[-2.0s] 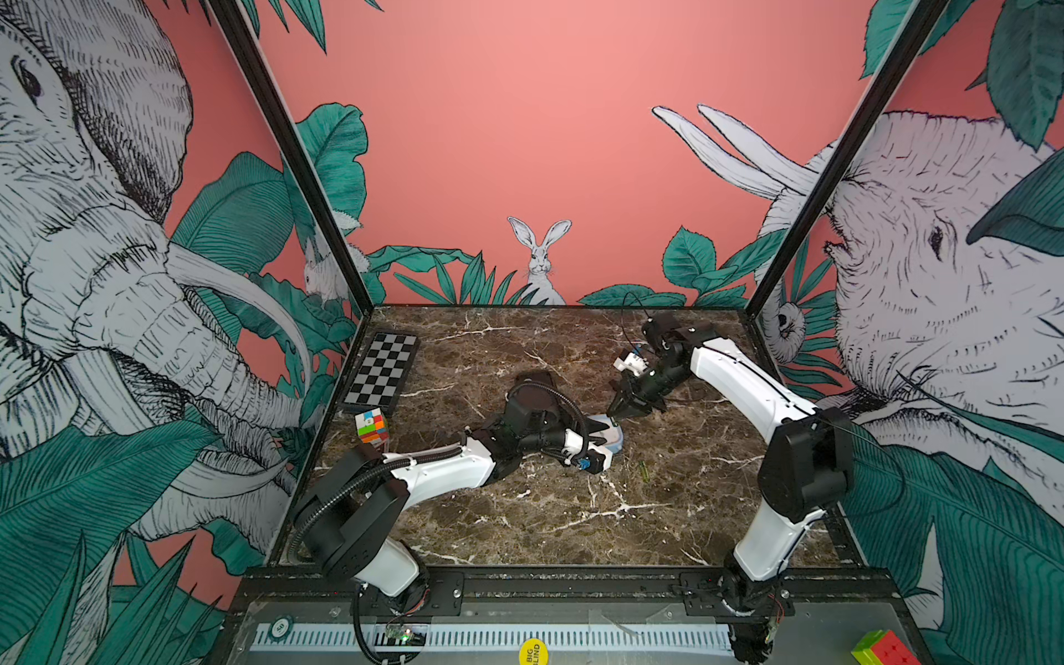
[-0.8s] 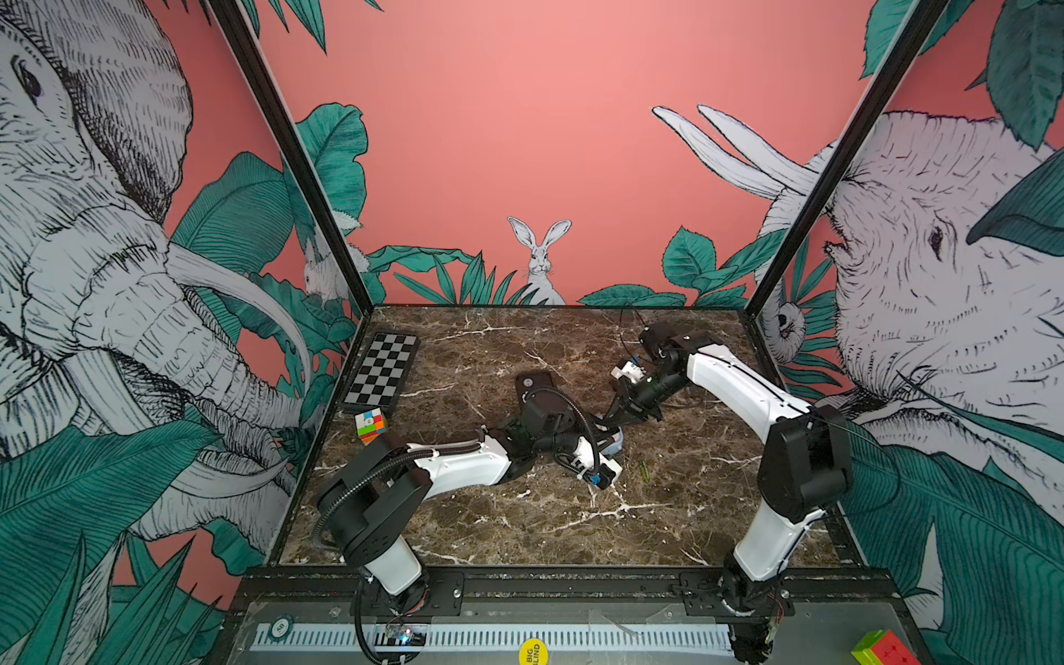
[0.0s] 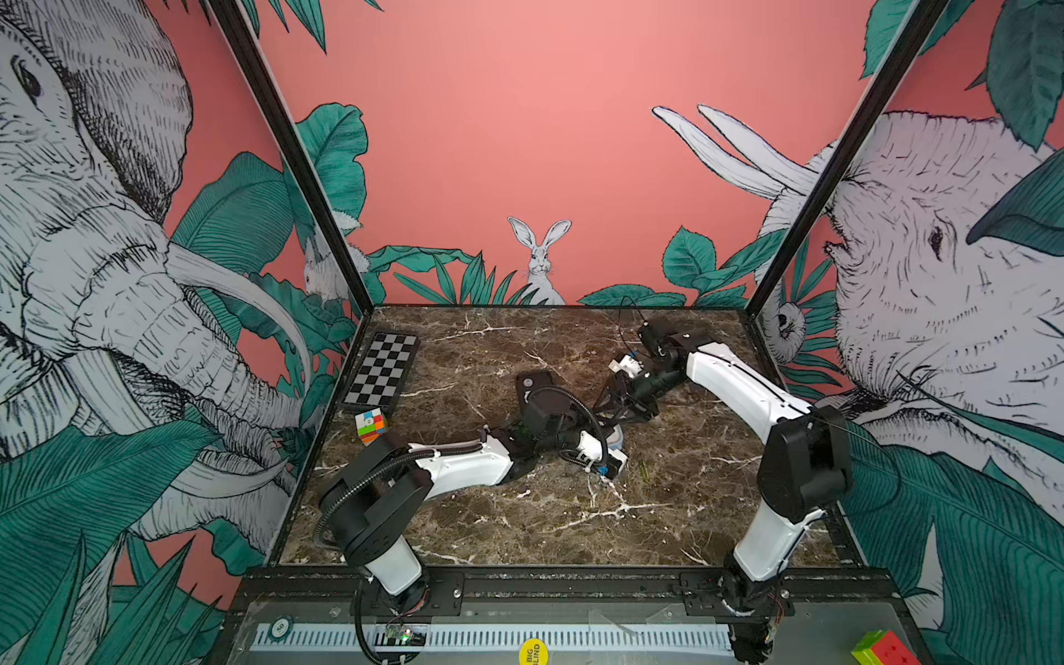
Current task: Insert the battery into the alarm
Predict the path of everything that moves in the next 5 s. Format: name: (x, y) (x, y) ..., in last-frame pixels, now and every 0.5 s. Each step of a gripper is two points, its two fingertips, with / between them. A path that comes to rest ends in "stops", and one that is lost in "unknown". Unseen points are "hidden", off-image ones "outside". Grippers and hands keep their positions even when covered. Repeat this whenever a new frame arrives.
robot's left gripper: (614, 424)/(613, 428) (587, 394)/(588, 399) (537, 358)/(540, 361) (537, 360)/(541, 362) (558, 370)/(561, 374) (566, 368)/(568, 373) (573, 381)/(575, 386) stops
robot's right gripper: (594, 413)/(611, 422) (605, 359)/(623, 369) (598, 366)/(615, 367) (582, 380)/(596, 377) (573, 366)/(583, 376) (560, 365)/(565, 384) (555, 360)/(557, 379) (556, 369)/(559, 388) (555, 370)/(556, 379) (555, 371)/(556, 372) (560, 368)/(561, 384)

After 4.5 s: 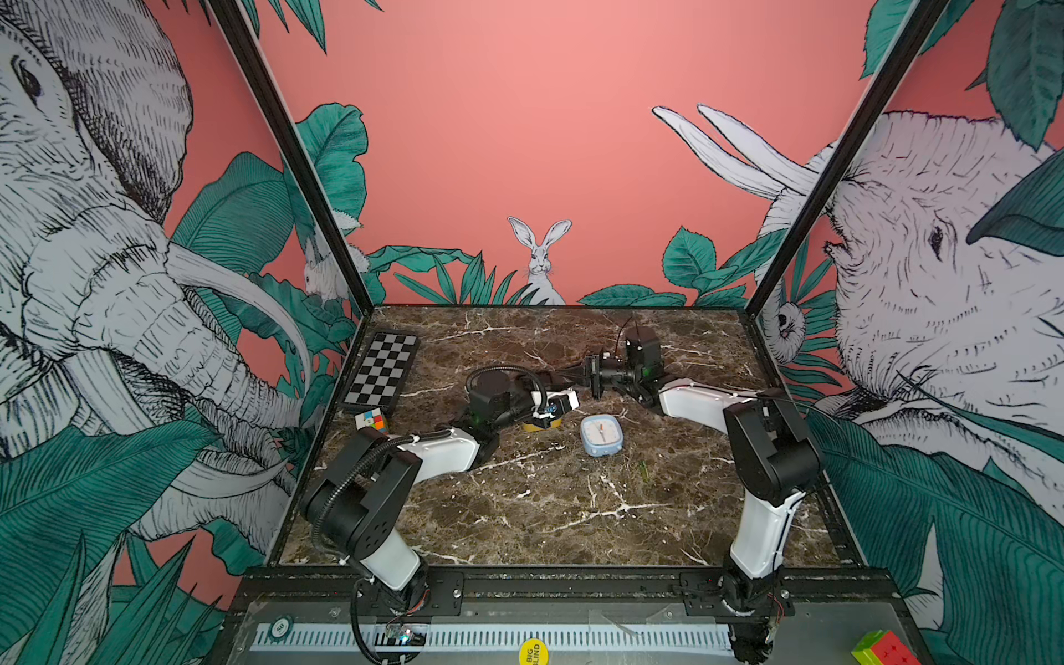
robot's left gripper: (575, 384)/(577, 391) (573, 385)/(575, 391) (582, 383)/(583, 389) (586, 385)/(587, 390) (585, 380)/(588, 397) (553, 360)/(565, 382) (496, 360)/(513, 366) (494, 376)/(510, 378) (491, 385)/(507, 386) stops
robot's right gripper: (555, 371)/(556, 372) (560, 368)/(561, 384) (565, 373)/(567, 391) (565, 380)/(566, 391) (565, 383)/(566, 388) (561, 364)/(562, 368) (549, 363)/(552, 365) (540, 388)/(544, 388) (542, 380)/(545, 379) stops

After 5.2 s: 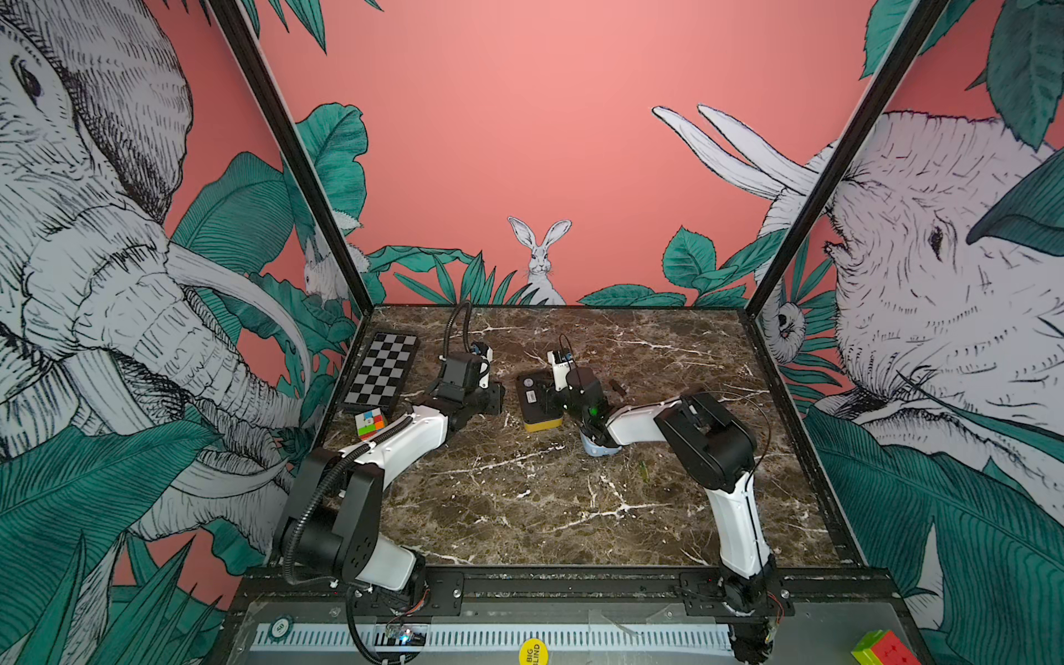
robot's left gripper: (488, 391)/(503, 391) (487, 393)/(502, 393) (485, 394)/(502, 395) (490, 390)/(507, 391) (498, 393)/(515, 393) (509, 395)/(529, 392) (505, 399)/(528, 389) (518, 392)/(531, 385) (519, 383)/(529, 378) (504, 371)/(519, 371) (510, 370)/(525, 374)
robot's right gripper: (536, 382)/(540, 381) (538, 385)/(542, 384) (531, 388)/(547, 382) (528, 369)/(552, 360) (559, 371)/(574, 367) (551, 397)/(559, 396) (559, 397)/(562, 397) (559, 396)/(561, 396) (554, 395)/(562, 396) (549, 393)/(559, 395) (542, 396)/(551, 398)

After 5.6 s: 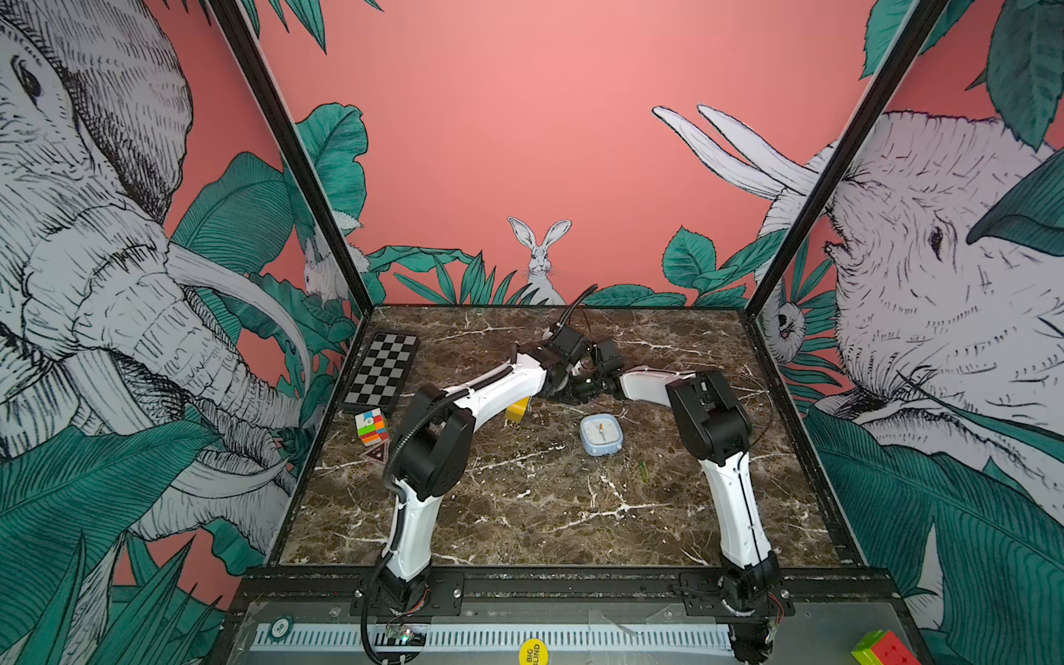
yellow and black alarm clock: (522, 394) (511, 396) (493, 396) (486, 398) (490, 399) (498, 398) (509, 387) (508, 387) (493, 387) stops
robot's left gripper: (520, 365)/(534, 372) (522, 365)/(535, 373) (458, 370)/(474, 368) (472, 380)/(487, 376) (475, 385)/(489, 380) (483, 384)/(496, 379) (497, 371)/(508, 367) (492, 371)/(503, 367) (473, 373)/(484, 367) stops
robot's right gripper: (538, 396)/(546, 399) (538, 396)/(547, 399) (554, 408)/(565, 405) (567, 463)/(567, 443) (594, 494)/(586, 477) (569, 455)/(570, 433) (554, 394)/(569, 391) (539, 388)/(555, 389) (532, 388)/(549, 387) (531, 393)/(544, 392) (532, 400)/(548, 397)

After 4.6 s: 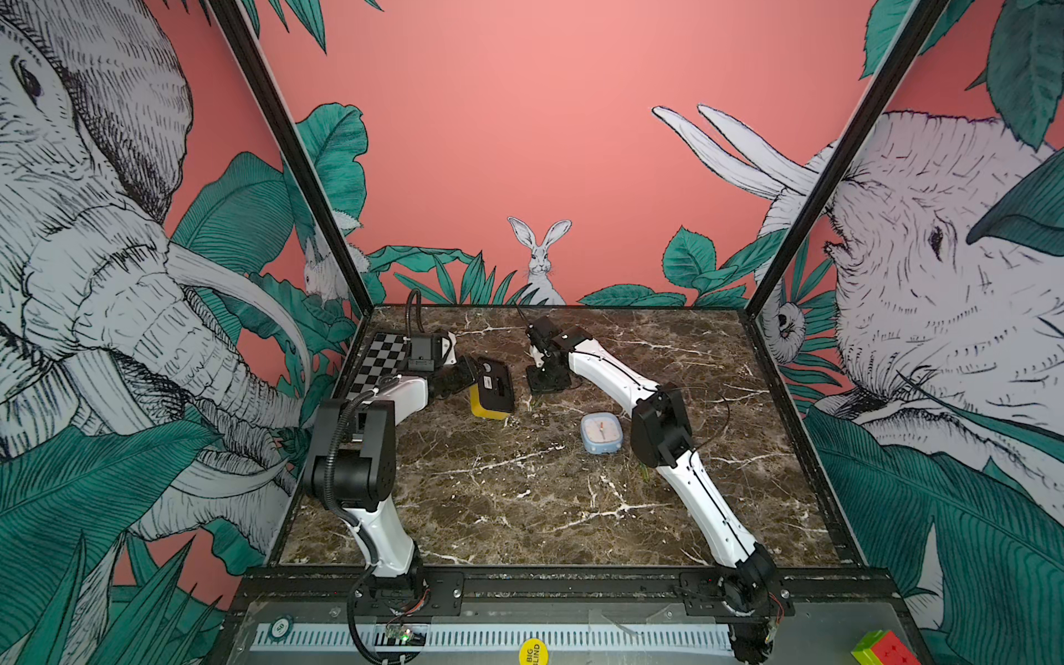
yellow and black alarm clock: (492, 389) (492, 390) (494, 391) (499, 393) (504, 395) (509, 396) stops
robot's left gripper: (472, 376)/(483, 370) (471, 380)/(481, 372) (472, 383)/(482, 375) (475, 385)/(485, 377) (479, 388)/(488, 379) (486, 390)/(494, 381) (498, 391)/(504, 381) (489, 395)/(502, 378) (475, 403)/(498, 383) (466, 411)/(493, 394) (463, 411)/(491, 396)
robot's right gripper: (532, 394)/(543, 392) (532, 400)/(548, 397) (538, 402)/(548, 399) (540, 400)/(549, 396) (540, 395)/(544, 393) (542, 392)/(546, 391) (532, 357)/(536, 356) (520, 360)/(523, 359) (514, 374)/(517, 372) (515, 376)/(518, 374) (515, 383)/(519, 381)

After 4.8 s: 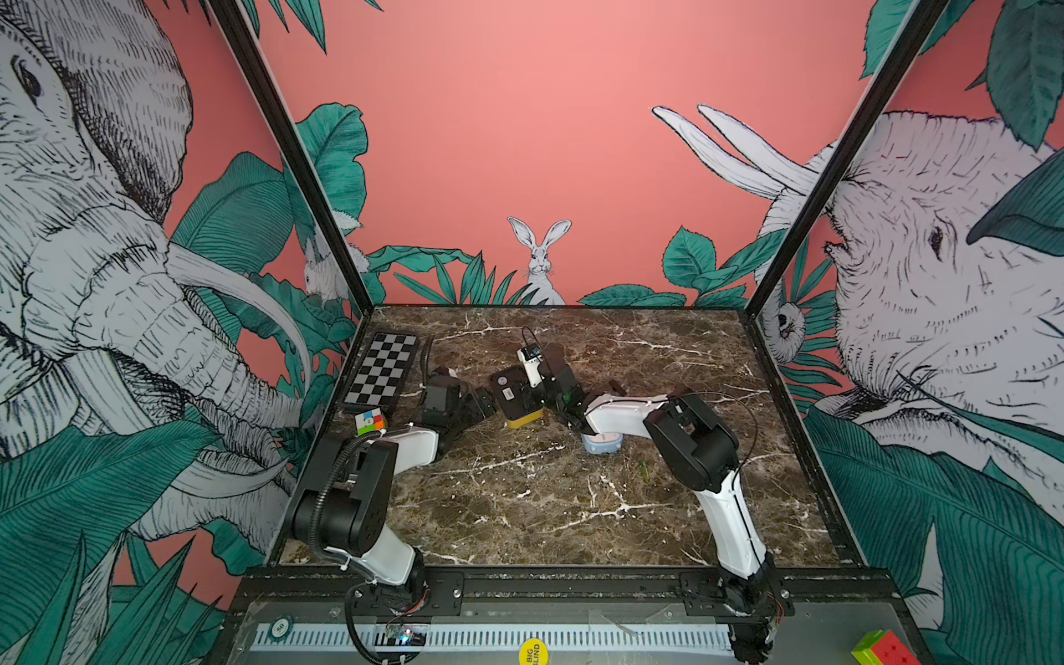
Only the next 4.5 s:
robot's left gripper: (465, 412)/(492, 396) (461, 411)/(490, 397) (461, 407)/(490, 394) (464, 392)/(493, 381) (479, 395)/(495, 388) (488, 391)/(499, 387) stops

